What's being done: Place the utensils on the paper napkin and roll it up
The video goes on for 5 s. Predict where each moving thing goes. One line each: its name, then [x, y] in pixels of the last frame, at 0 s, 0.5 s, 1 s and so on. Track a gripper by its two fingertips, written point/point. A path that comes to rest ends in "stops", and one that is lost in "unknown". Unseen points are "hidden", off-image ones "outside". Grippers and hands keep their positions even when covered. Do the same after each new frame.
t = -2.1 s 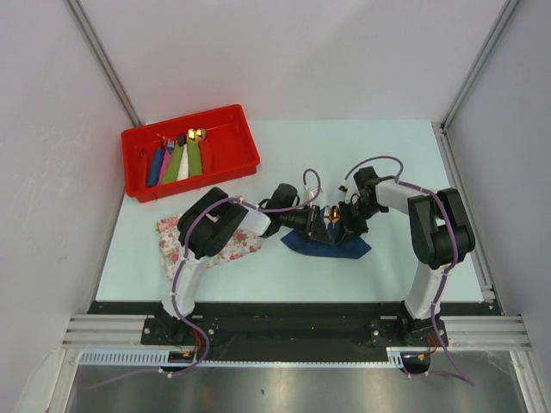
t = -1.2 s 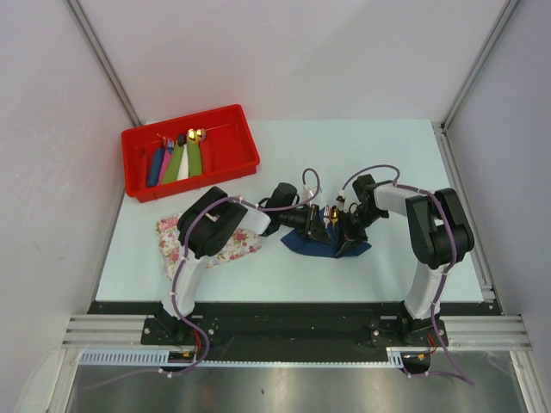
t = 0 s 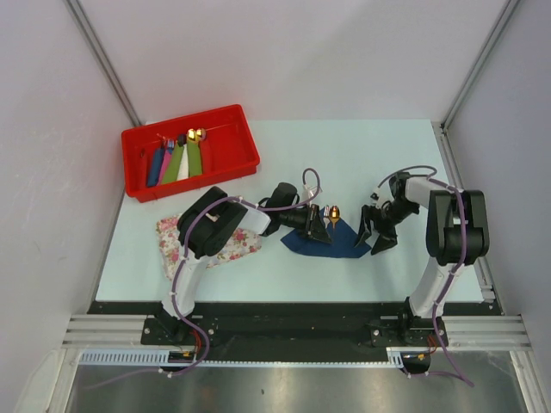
dark blue paper napkin: [326, 239] [323, 238] [322, 237] [323, 237] [323, 236] [321, 235] [317, 235] stops
robot's left gripper: [330, 241]/[331, 240] [330, 241]/[331, 240] [330, 240]/[331, 240] [330, 240]/[331, 240] [330, 240]/[331, 239] [330, 239]/[331, 239] [329, 237]/[330, 237] [318, 223]/[320, 222] [309, 230]/[313, 228] [306, 226]/[313, 222] [308, 222]/[314, 219]
robot's right gripper: [355, 246]/[371, 253] [344, 234]/[355, 242] [339, 230]/[352, 243] [335, 238]/[345, 252] [343, 233]/[353, 246] [343, 239]/[344, 241] [331, 239]/[331, 240] [325, 242]/[325, 242] [317, 240]/[324, 245] [313, 237]/[323, 244] [313, 237]/[321, 242]

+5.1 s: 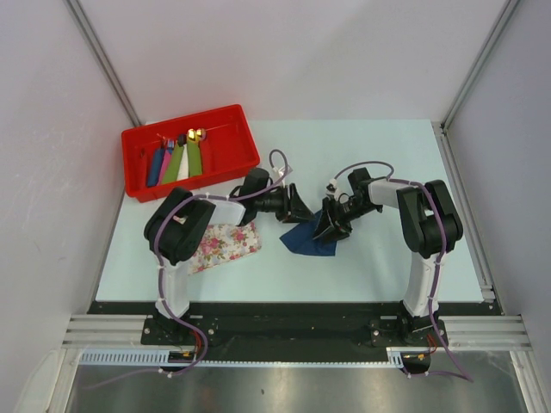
robot's left gripper: [309, 220]/[315, 218] [319, 222]/[321, 222] [320, 225]/[321, 224] [315, 223]/[317, 222] [318, 225]/[318, 224] [315, 235]/[316, 235] [314, 235]/[314, 235] [313, 235]/[313, 235] [313, 235]/[313, 235] [317, 225]/[318, 225] [317, 240]/[317, 240]
robot's right gripper: [313, 238]/[321, 242] [315, 240]/[321, 243] [317, 242]/[323, 245] [314, 238]/[321, 242] [313, 236]/[320, 240] [312, 235]/[319, 239] [317, 222]/[317, 222] [319, 231]/[319, 231] stops

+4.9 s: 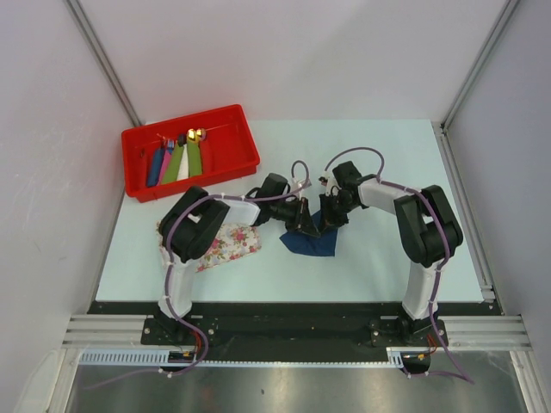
robot's left gripper: [319, 235]/[320, 235] [317, 240]/[317, 240] [317, 240]/[317, 240] [319, 235]/[320, 235] [321, 243]/[321, 243] [321, 242]/[321, 242] [321, 242]/[321, 242] [282, 230]/[296, 228] [295, 237]/[306, 235] [313, 227]/[323, 226] [296, 240]/[303, 237]

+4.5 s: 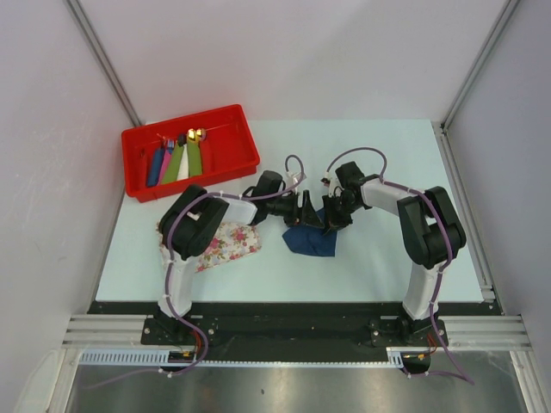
dark blue paper napkin: [314, 235] [318, 234] [322, 233] [324, 232] [324, 232] [324, 232] [324, 232] [327, 232] stops
robot's left gripper: [313, 227]/[324, 226] [295, 241]/[301, 238] [311, 233]/[311, 232] [325, 242]/[325, 242] [322, 244]/[322, 244] [323, 244]/[323, 244] [324, 242]/[324, 242] [341, 237]/[341, 237] [345, 244]/[345, 244] stops
robot's right gripper: [323, 235]/[323, 235] [323, 235]/[323, 235] [323, 234]/[323, 234] [323, 234]/[323, 234] [323, 232]/[325, 232] [328, 227]/[329, 227] [326, 231]/[326, 231] [325, 231]/[325, 231] [326, 231]/[326, 231] [328, 230]/[329, 231] [340, 219]/[344, 221]

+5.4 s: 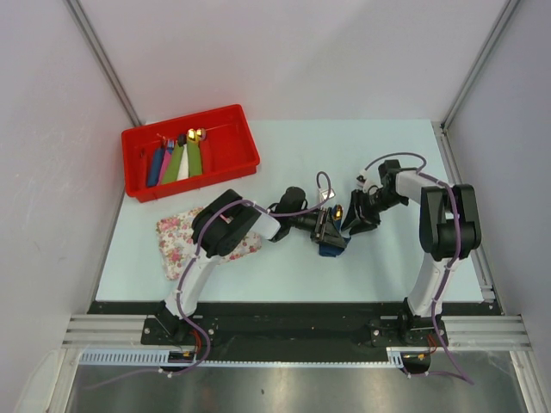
robot's left gripper: [342, 246]/[346, 245] [342, 246]/[346, 245] [335, 239]/[339, 236] [327, 228]/[330, 227] [332, 247]/[333, 247] [330, 247]/[330, 247] [330, 247]/[330, 247] stops
robot's right gripper: [342, 229]/[349, 233] [343, 239]/[348, 241] [347, 244]/[347, 244] [345, 246]/[345, 246] [346, 245]/[346, 245] [341, 230]/[350, 234] [338, 232]/[340, 233] [339, 234]/[339, 234] [336, 228]/[344, 230] [334, 227]/[341, 228] [334, 229]/[334, 229]

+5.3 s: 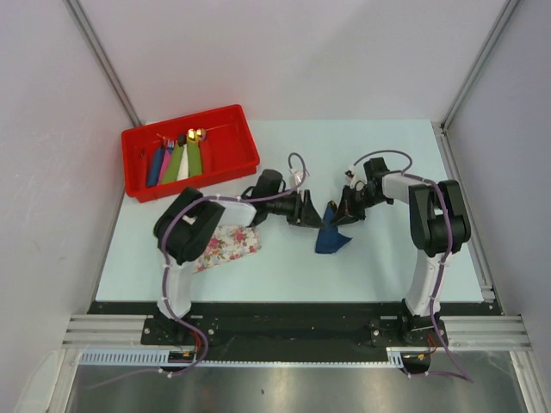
dark blue paper napkin: [330, 232] [322, 209] [313, 186] [305, 180] [299, 183] [298, 183] [297, 183] [296, 180] [294, 176] [290, 175] [288, 174]
gold spoon: [330, 222] [320, 198] [310, 177] [302, 172] [295, 176] [293, 176] [292, 175] [289, 171] stops
robot's left gripper: [319, 225]/[325, 225] [287, 184]/[303, 189] [270, 146]/[281, 171] [288, 169]/[292, 189] [297, 178]/[298, 189] [299, 181]/[299, 181] [295, 178]/[295, 178] [295, 175]/[295, 175] [293, 174]/[293, 174] [296, 177]/[296, 177] [295, 166]/[295, 166]
robot's right gripper: [331, 224]/[331, 224] [323, 205]/[323, 205] [314, 169]/[314, 169] [300, 172]/[300, 172] [294, 173]/[294, 173] [295, 174]/[296, 172] [317, 184]/[331, 164] [320, 203]/[325, 192] [320, 193]/[320, 193] [309, 184]/[309, 184] [310, 178]/[318, 166]

